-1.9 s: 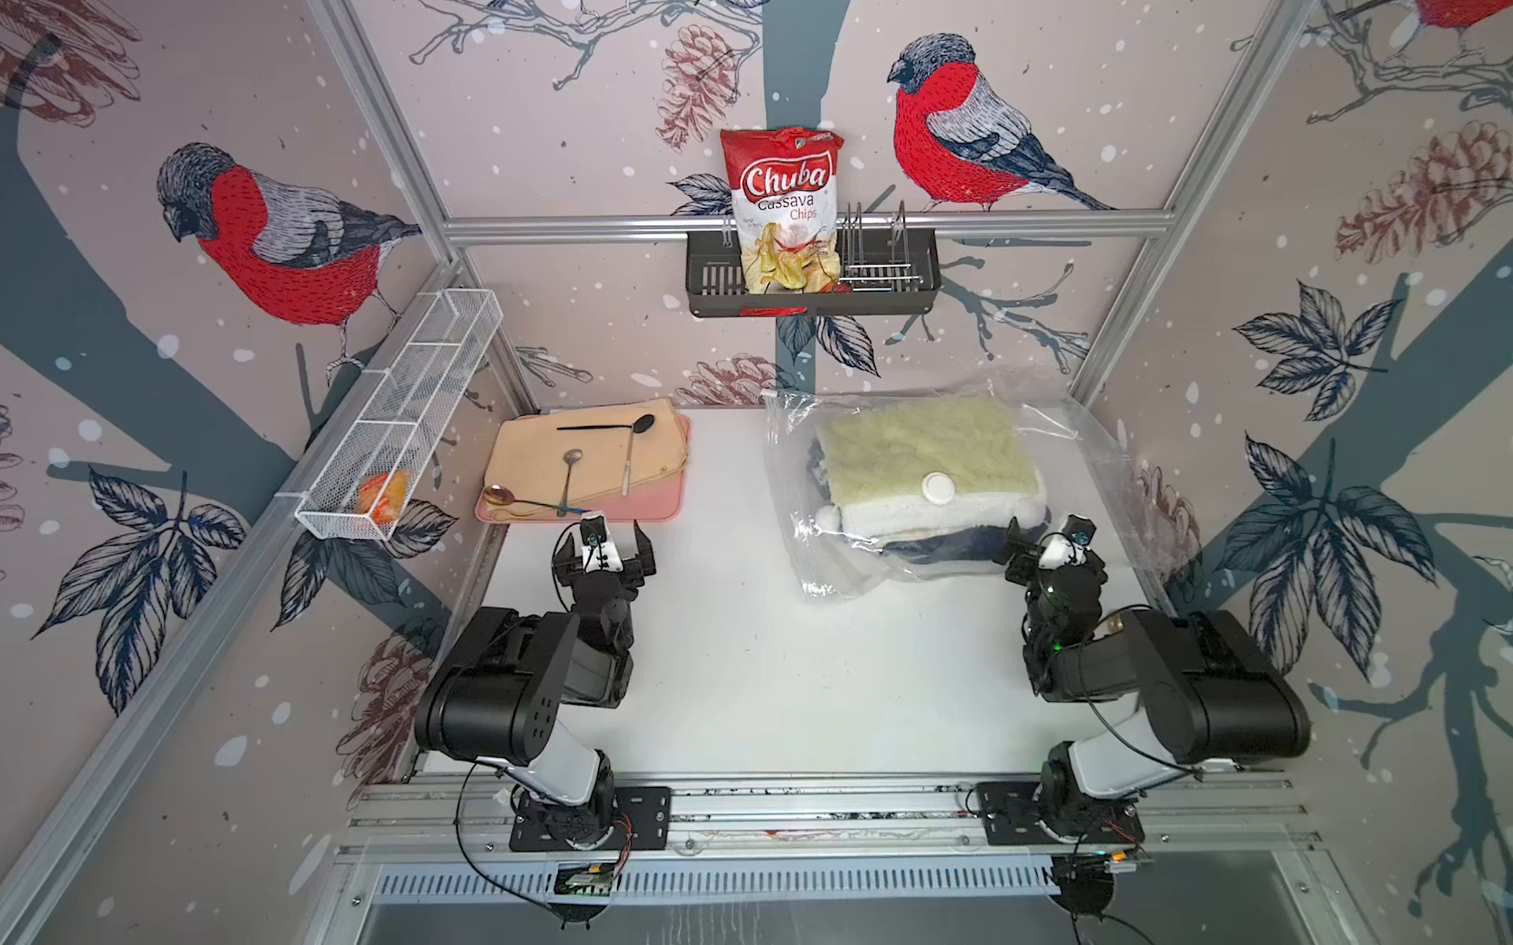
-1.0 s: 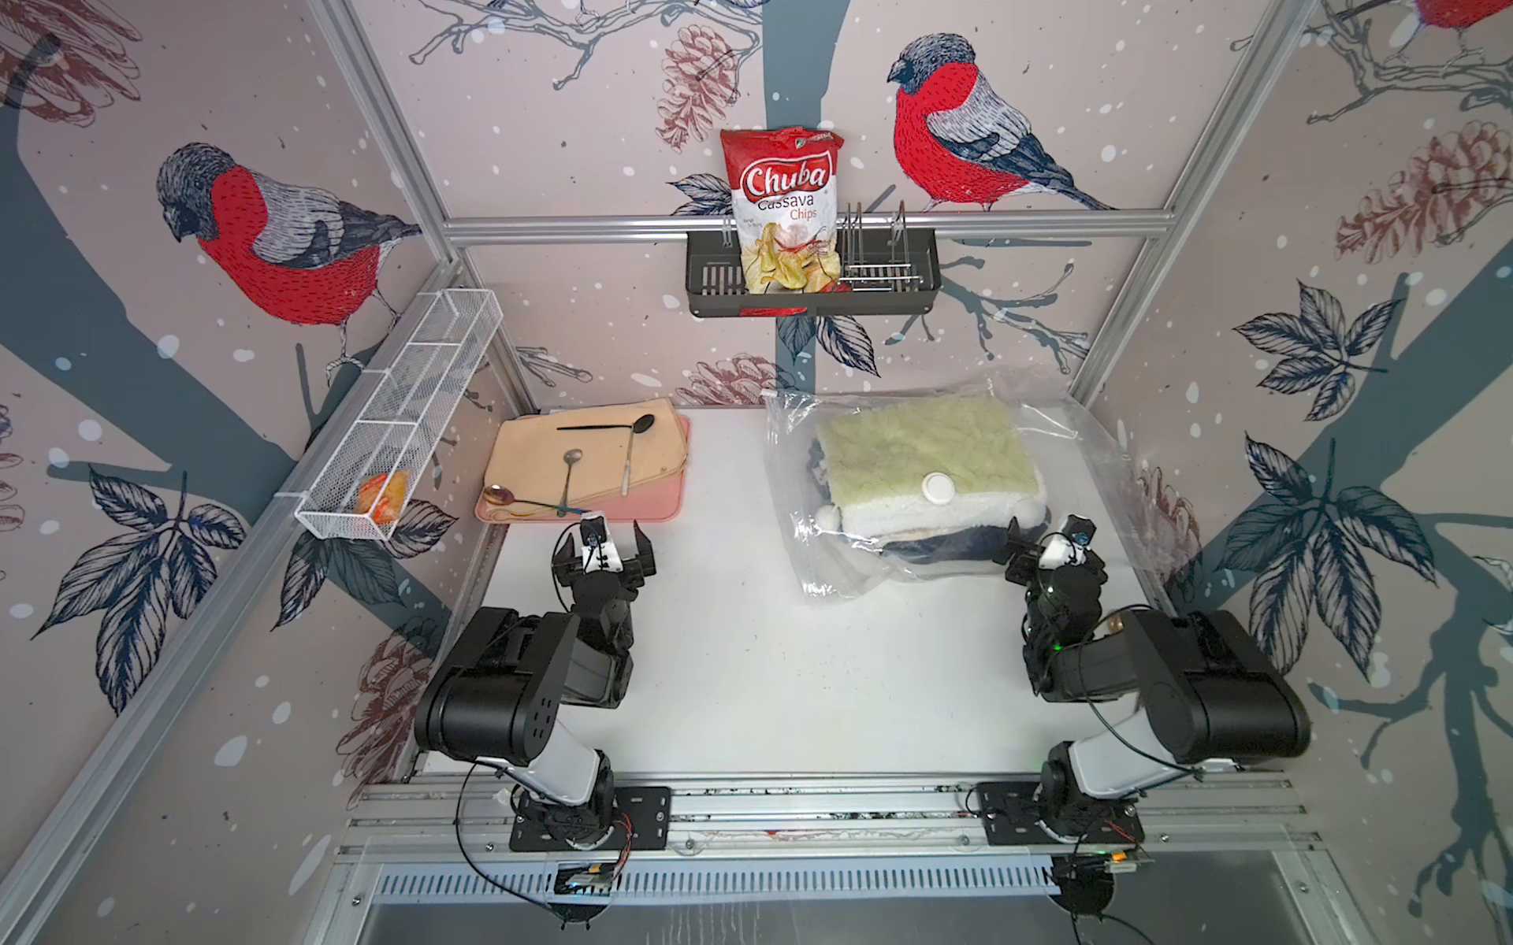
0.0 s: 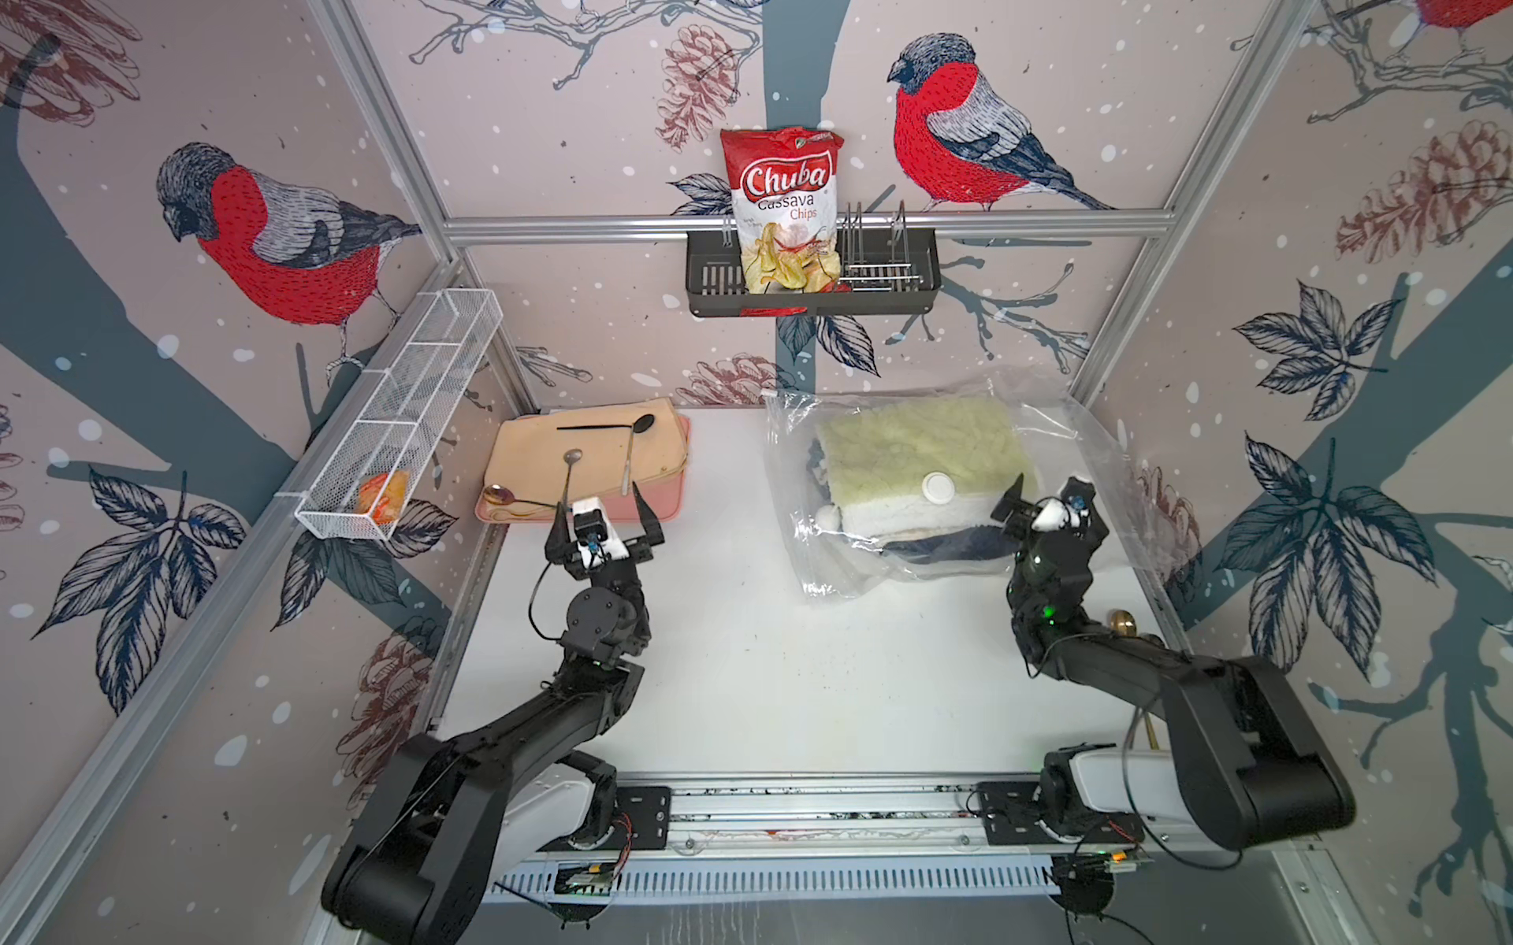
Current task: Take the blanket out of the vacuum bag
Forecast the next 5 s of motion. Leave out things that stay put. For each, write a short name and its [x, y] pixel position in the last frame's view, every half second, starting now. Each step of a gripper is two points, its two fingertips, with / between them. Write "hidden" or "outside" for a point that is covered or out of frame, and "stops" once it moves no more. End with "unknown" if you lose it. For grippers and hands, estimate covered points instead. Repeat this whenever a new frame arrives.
clear plastic vacuum bag: [939, 480] [939, 480] [939, 480] [939, 480] [931, 491] [898, 515] [830, 513] [820, 515] stops
light green blanket: [924, 454] [924, 454] [924, 454] [924, 454] [920, 461] [894, 480] [837, 487] [822, 488] [807, 489] stops
white blanket: [931, 491] [931, 491] [931, 491] [931, 491] [929, 496] [905, 506] [851, 501] [836, 501] [821, 501] stops
blue patterned blanket: [927, 506] [927, 506] [927, 506] [927, 506] [927, 510] [901, 520] [846, 520] [830, 517] [814, 513] stops
robot's left gripper: [565, 503]/[633, 486] [635, 479]/[679, 466] [753, 474]/[789, 470] [795, 453]/[804, 450] [794, 503]/[795, 503] [822, 595]/[823, 595] [853, 650]/[854, 651] [882, 699]/[895, 710] [744, 567]/[761, 569] [674, 519]/[689, 510] [715, 521]/[729, 515]
robot's right gripper: [1023, 479]/[1085, 502] [1032, 495]/[1065, 523] [1028, 499]/[1060, 531] [1030, 506]/[1060, 540] [1035, 527]/[1055, 551] [991, 502]/[1016, 526] [909, 464]/[936, 481] [893, 467]/[923, 482] [918, 476]/[947, 495] [919, 488]/[945, 507] [898, 468]/[921, 484]

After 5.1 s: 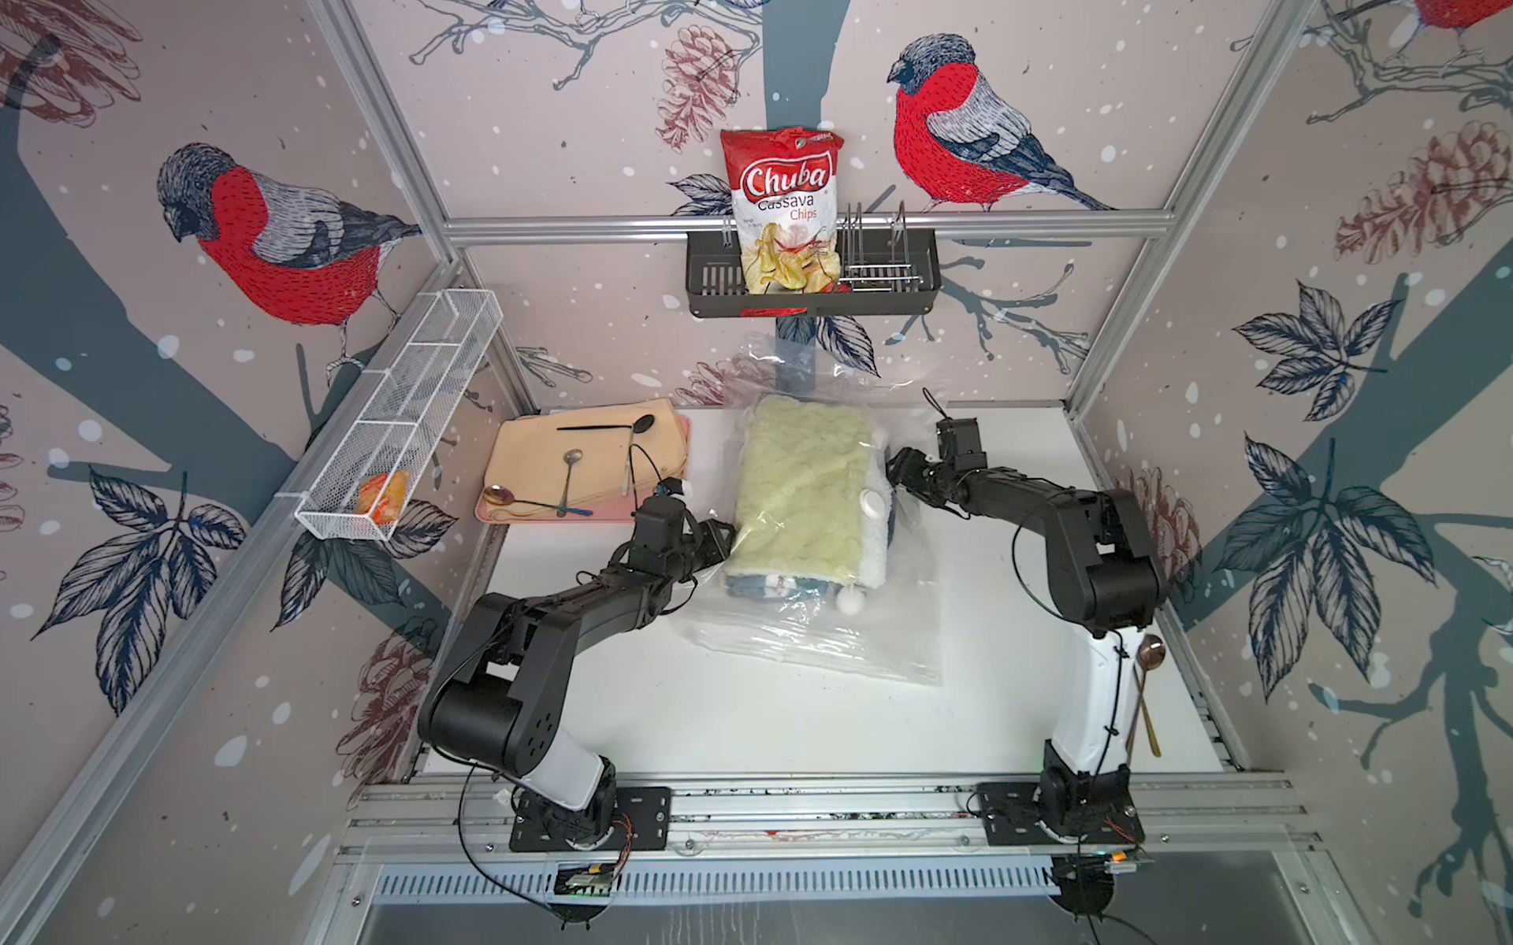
robot's left gripper: [721, 535]/[735, 530] [729, 569]/[741, 566] [722, 556]/[742, 553] [729, 538]/[769, 546] [763, 596]/[794, 627] [779, 621]/[807, 654] [786, 628]/[817, 668] [784, 615]/[813, 654] [804, 597]/[806, 599] [809, 570]/[810, 571] [811, 569]/[812, 570]
robot's right gripper: [883, 467]/[907, 482] [852, 463]/[875, 476] [862, 450]/[888, 464] [923, 517]/[944, 537] [898, 647]/[908, 669] [877, 632]/[888, 653] [877, 596]/[883, 609] [852, 599]/[857, 609] [854, 598]/[859, 607] [839, 645]/[848, 650] [812, 641]/[817, 642]

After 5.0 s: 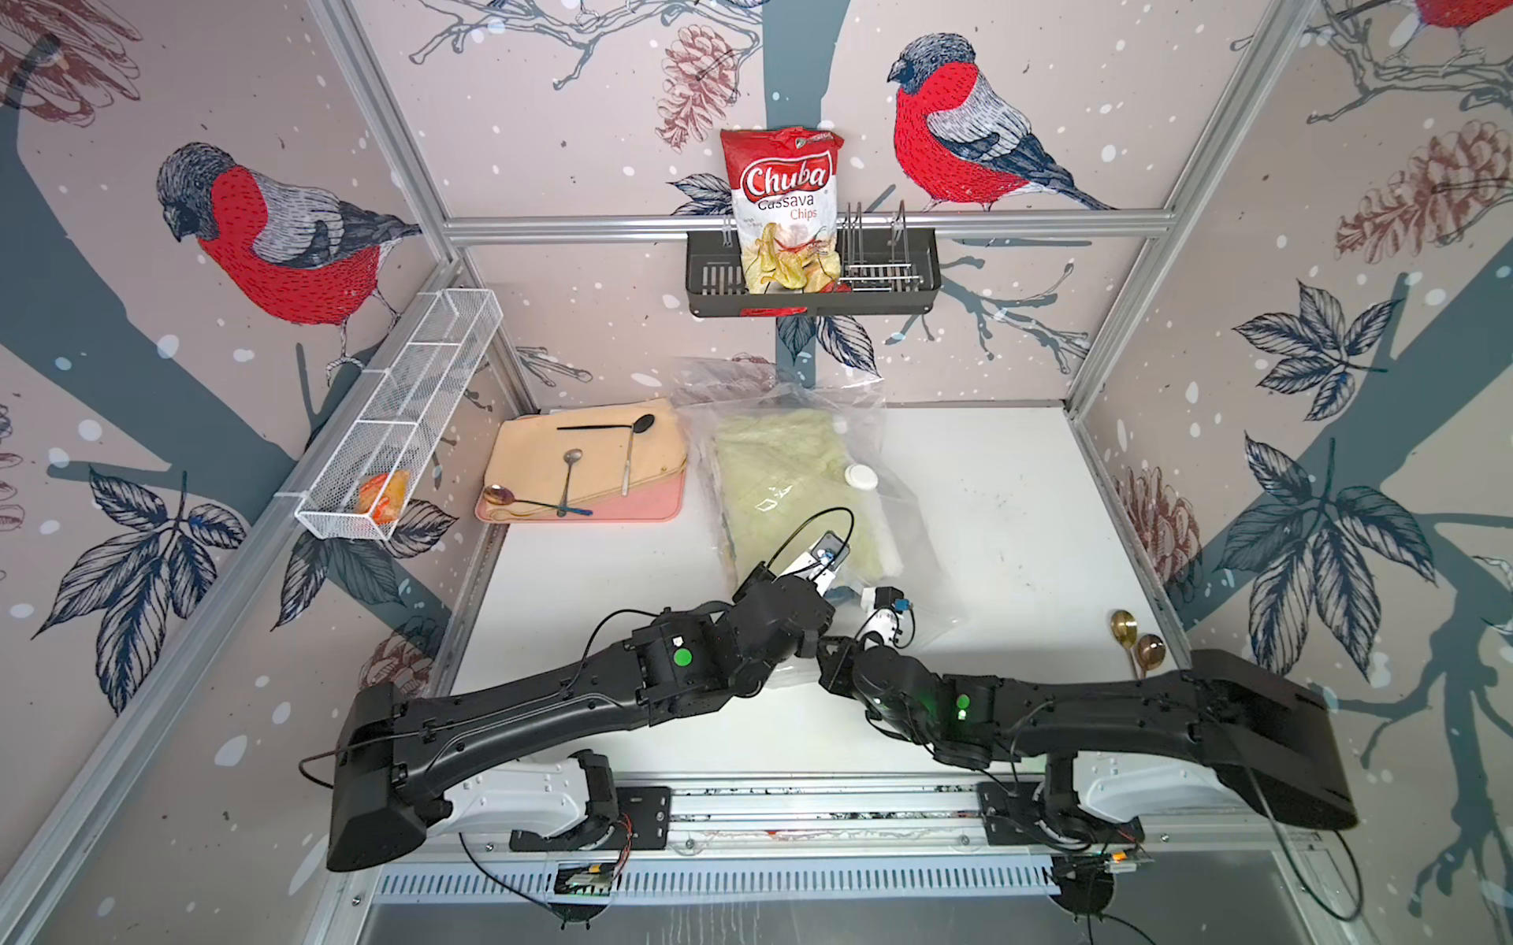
robot's left gripper: [811, 569]/[812, 570] [806, 571]/[807, 572] [808, 576]/[810, 577] [821, 588]/[826, 593] [825, 594]/[832, 601] [826, 593]/[833, 601] [825, 592]/[832, 600] [823, 590]/[831, 598] stops
robot's right gripper: [812, 641]/[817, 642] [784, 674]/[788, 675] [827, 629]/[832, 631] [847, 599]/[856, 605] [822, 595]/[830, 608] [815, 582]/[821, 595] [807, 563]/[812, 571] [812, 566]/[819, 578] [807, 558]/[809, 562] [819, 578]/[820, 578] [828, 583]/[837, 599]

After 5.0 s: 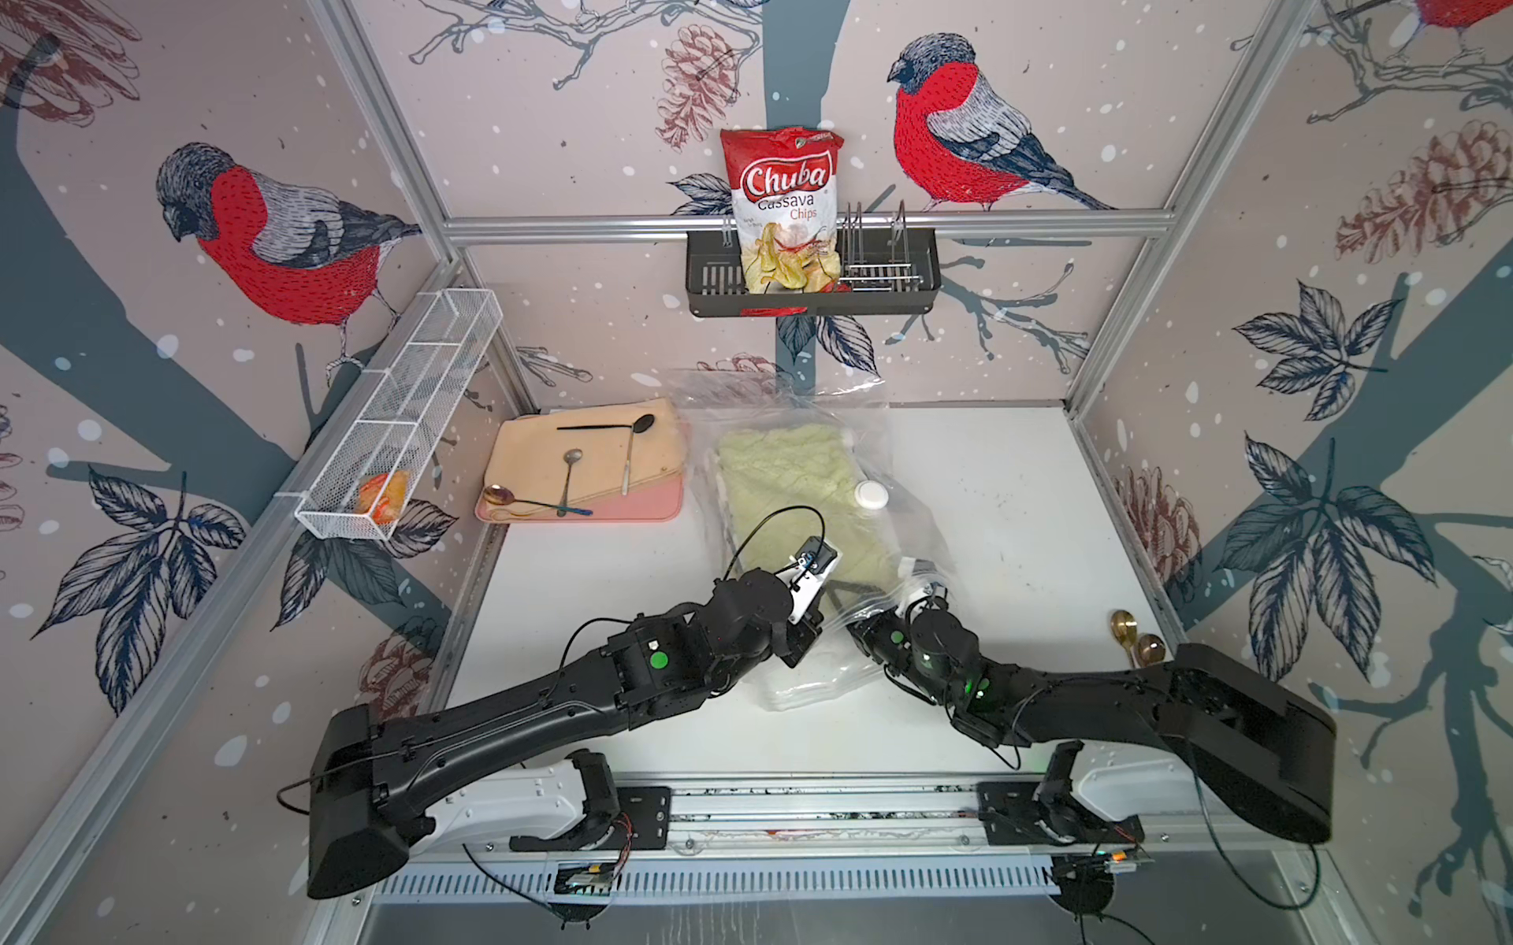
light green blanket: [799, 515] [799, 515] [800, 516] [802, 518] [804, 524] [825, 572] [877, 610] [924, 515] [977, 455] [1039, 452] [1000, 515]
robot's left gripper: [816, 582]/[823, 590] [807, 570]/[839, 603] [813, 610]/[841, 657] [817, 586]/[819, 588] [801, 553]/[803, 554] [789, 547]/[791, 549] [777, 541]/[779, 542] [778, 541]/[780, 542] [779, 543]/[781, 544] [761, 534]/[763, 535] [743, 526]/[745, 526]
robot's right gripper: [828, 584]/[837, 599] [825, 579]/[826, 580] [827, 576]/[828, 576] [823, 578]/[823, 578] [832, 578]/[832, 579] [850, 625]/[850, 626] [879, 581]/[880, 581] [946, 417]/[946, 417] [1024, 330]/[1024, 331] [1056, 403]/[1056, 404] [1023, 414]/[1023, 415]

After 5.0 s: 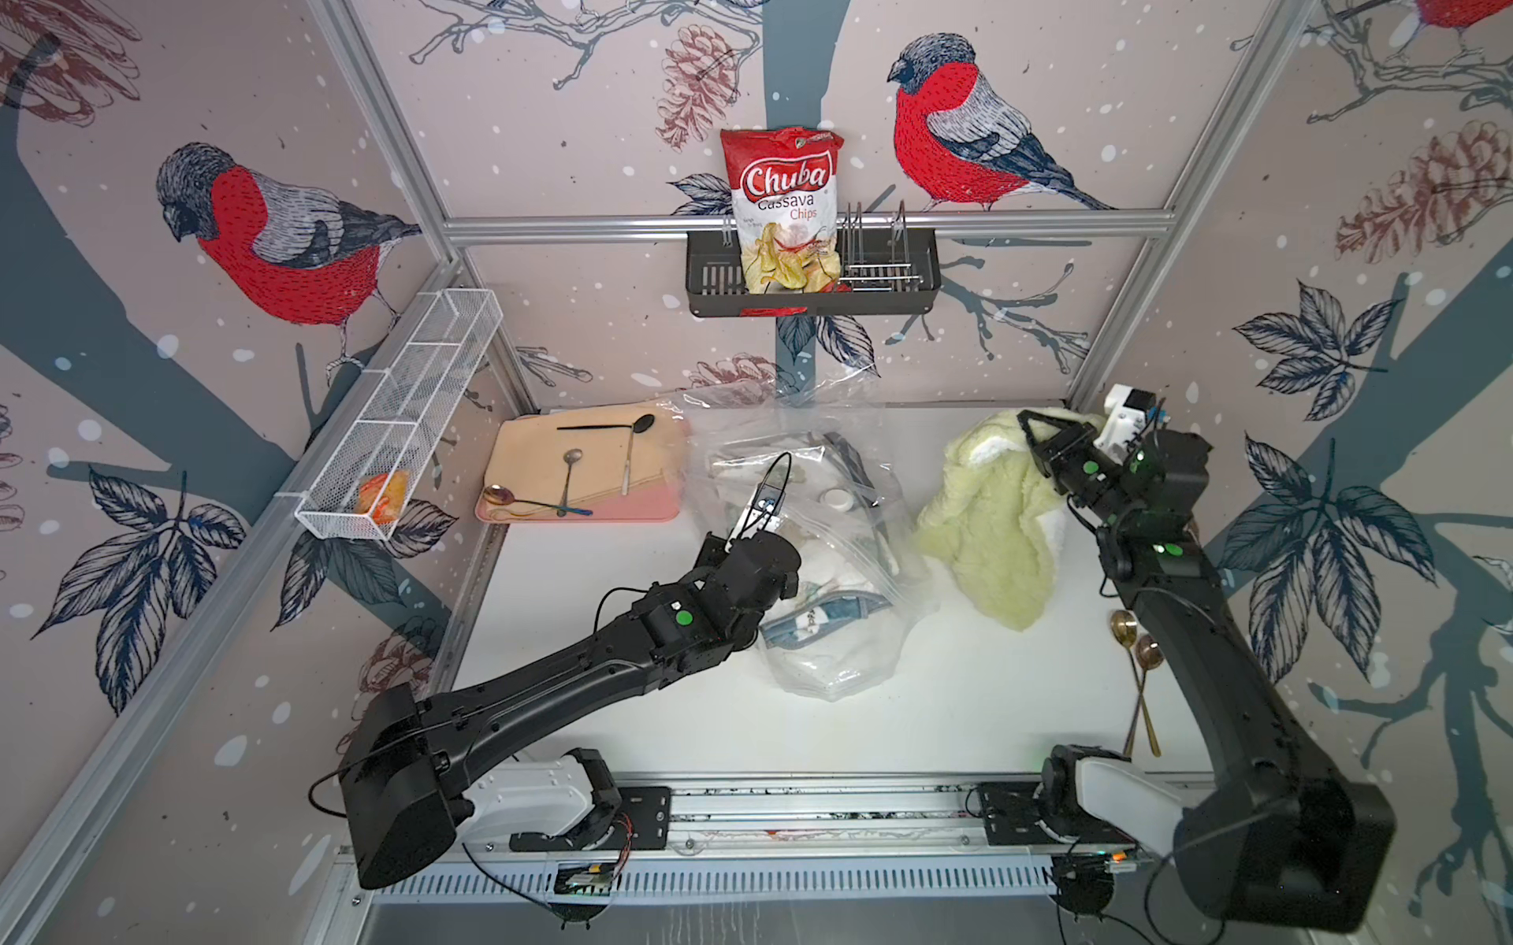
light green blanket: [1000, 515] [993, 437] [983, 513] stops
robot's right gripper: [1023, 414]/[1023, 415] [1003, 441]/[1004, 442] [995, 538]/[1007, 567] [1017, 570]/[1031, 600] [966, 553]/[967, 554] [940, 523]/[943, 526] [1021, 454]/[1035, 468] [1021, 467]/[1024, 470] [1025, 448]/[1026, 449] [1017, 455]/[1038, 472] [1019, 457]/[1031, 466]

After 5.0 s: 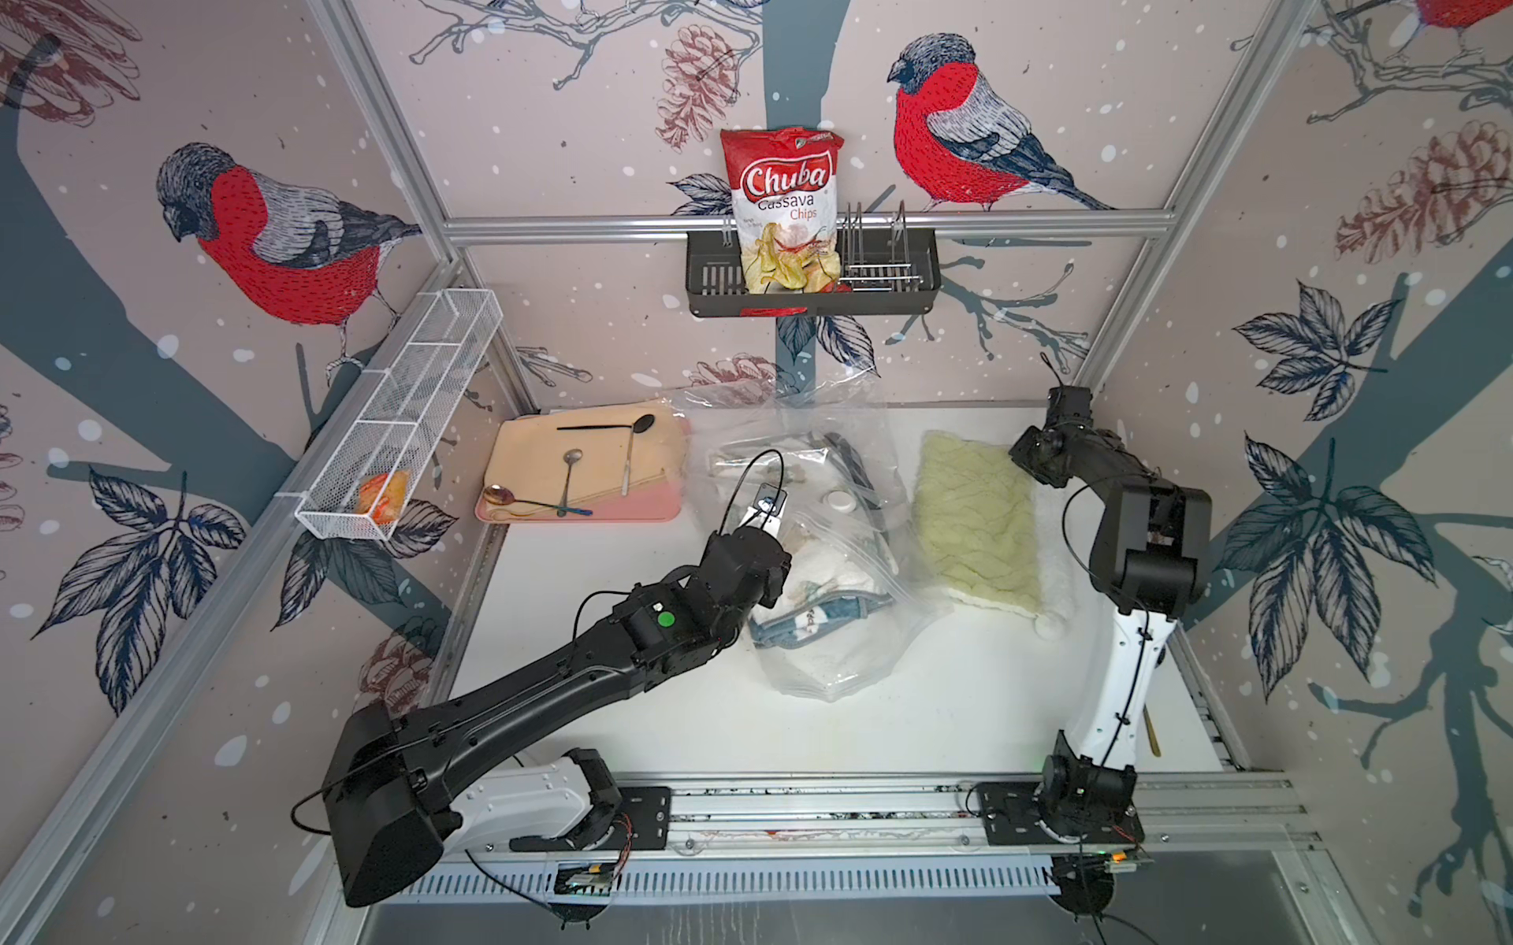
light green blanket: [976, 522] [978, 522] [988, 522] [989, 522] [987, 519] [983, 501] [981, 501] [983, 501] [1003, 513] [1005, 515] [993, 491]
robot's right gripper: [1019, 457]/[1031, 466] [1032, 454]/[1033, 455] [1068, 449]/[1069, 450] [1060, 487]/[1080, 506] [1032, 495]/[1050, 513] [1027, 457]/[1053, 483] [1047, 551]/[1068, 572] [1065, 546]/[1065, 546] [1101, 551]/[1103, 554] [1039, 514]/[1061, 531] [985, 526]/[992, 530]

